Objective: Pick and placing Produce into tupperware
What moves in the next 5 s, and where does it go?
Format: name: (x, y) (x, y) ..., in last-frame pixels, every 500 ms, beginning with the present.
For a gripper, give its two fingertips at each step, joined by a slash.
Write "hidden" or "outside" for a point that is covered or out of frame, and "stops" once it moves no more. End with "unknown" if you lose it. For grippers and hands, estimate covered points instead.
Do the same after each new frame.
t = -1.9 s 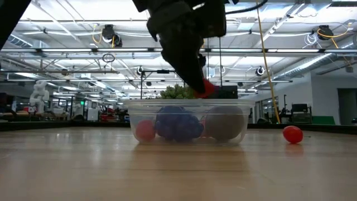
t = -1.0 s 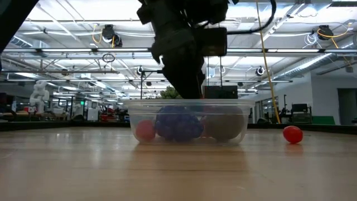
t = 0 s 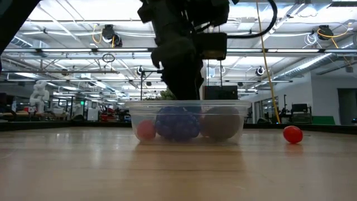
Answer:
robot's left gripper: (200, 116)/(198, 116) (174, 81)/(167, 80) (108, 80)/(100, 84) (75, 69)/(72, 67) (73, 75)/(70, 72) (76, 74)/(73, 69) (76, 74)/(73, 69) (77, 73)/(74, 69) (78, 73)/(75, 68) (83, 70)/(81, 65) (83, 70)/(80, 66)
robot's right gripper: (198, 4)/(203, 9) (203, 12)/(207, 16) (222, 30)/(225, 32) (221, 35)/(224, 41) (250, 58)/(253, 76) (280, 54)/(279, 76) (301, 49)/(298, 72) (289, 43)/(283, 62) (320, 29)/(315, 36) (310, 58)/(307, 62) (262, 34)/(264, 49)

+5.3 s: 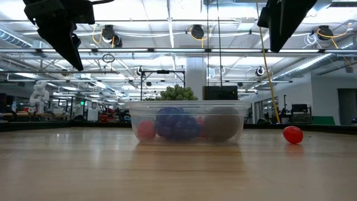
robot's right gripper: (283, 38)/(275, 51) (294, 72)/(289, 78) (273, 77)/(272, 83) (276, 84)/(275, 91) (289, 109)/(286, 114) (293, 122)/(289, 127) (292, 124)/(289, 128) (289, 125)/(287, 129) (290, 125)/(290, 129) (298, 141)/(297, 142) (290, 140)/(291, 141)

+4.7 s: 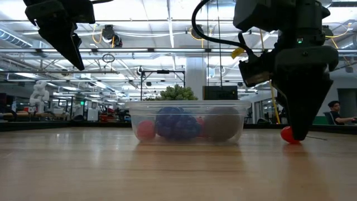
red cherry: (291, 135) (293, 135) (295, 135) (297, 135) (298, 135) (296, 132) (258, 90) (218, 68) (216, 104) (210, 110) (203, 111)
robot's right gripper: (297, 141)/(296, 142) (288, 139)/(289, 141) (288, 140)/(289, 141) (293, 140)/(293, 141) (298, 140)/(297, 142) (297, 138)/(296, 139) (259, 95)/(259, 100) (215, 67)/(216, 75) (208, 101)/(209, 107) (206, 110)/(207, 115) (193, 102)/(193, 109)

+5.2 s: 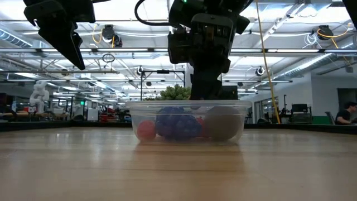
red cherry: (200, 109) (198, 106) (197, 114) stops
robot's left gripper: (85, 70)/(81, 66) (85, 70)/(81, 66) (85, 70)/(81, 66) (86, 69)/(82, 65) (86, 69)/(82, 65) (98, 39)/(96, 33) (59, 14)/(54, 1) (72, 37)/(66, 21) (87, 47)/(87, 38) (97, 46)/(96, 35) (95, 51)/(92, 41)
robot's right gripper: (193, 101)/(193, 108) (189, 100)/(190, 107) (189, 98)/(190, 108) (182, 65)/(182, 77) (252, 83)/(252, 87) (249, 77)/(248, 78) outside (290, 2)/(283, 13) (287, 15)/(282, 24) (290, 19)/(284, 28) (290, 19)/(284, 28)

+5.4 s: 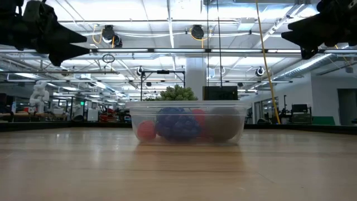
robot's left gripper: (90, 51)/(87, 40) (88, 49)/(86, 39) (88, 50)/(83, 40) (86, 49)/(79, 38) stops
robot's right gripper: (287, 26)/(282, 34) (280, 48)/(277, 54) (286, 45)/(279, 51) (289, 45)/(282, 51) (295, 46)/(286, 52) (295, 46)/(286, 51) (294, 30)/(285, 37) stops

